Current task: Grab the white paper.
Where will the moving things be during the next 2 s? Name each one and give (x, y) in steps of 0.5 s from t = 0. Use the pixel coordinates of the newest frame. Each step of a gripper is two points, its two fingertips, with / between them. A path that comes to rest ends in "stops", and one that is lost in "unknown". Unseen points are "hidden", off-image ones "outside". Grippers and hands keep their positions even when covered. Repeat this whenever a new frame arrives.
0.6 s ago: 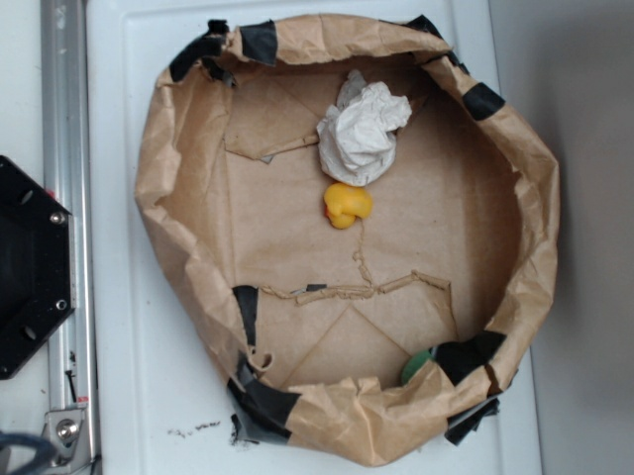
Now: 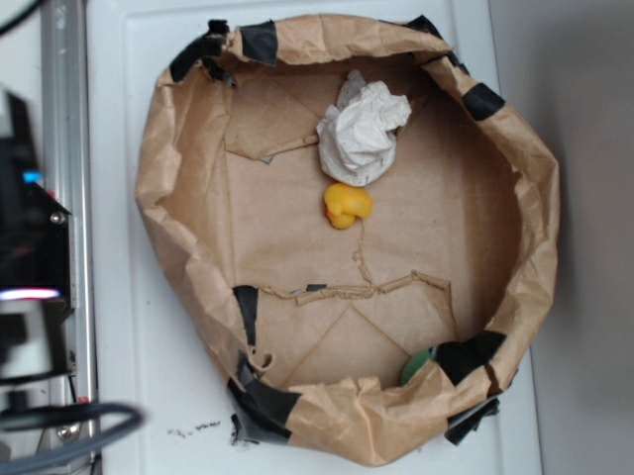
robot's right gripper: (37, 176)/(41, 326) (274, 145)/(312, 256) (317, 133)/(381, 204) (365, 132)/(422, 199) (382, 142)/(414, 189)

